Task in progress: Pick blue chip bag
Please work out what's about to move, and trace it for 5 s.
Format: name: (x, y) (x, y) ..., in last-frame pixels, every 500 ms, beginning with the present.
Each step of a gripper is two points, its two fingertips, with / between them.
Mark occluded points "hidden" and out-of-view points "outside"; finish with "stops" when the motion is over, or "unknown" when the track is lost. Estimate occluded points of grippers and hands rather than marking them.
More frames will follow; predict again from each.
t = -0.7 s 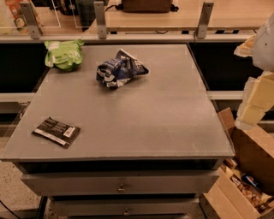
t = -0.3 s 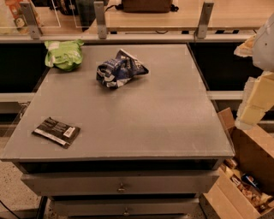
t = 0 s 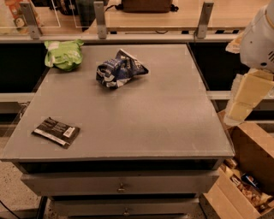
robot gripper with yellow fingers: (230, 123)/(227, 48) (196, 103)/(198, 35) (163, 86)/(167, 26) (141, 74)/(145, 21) (142, 74)/(146, 21) (132, 75)/(135, 28) (122, 76)/(124, 35) (119, 79)/(122, 43) (117, 84)/(120, 51) (115, 87)/(119, 58) (114, 81)/(117, 68)

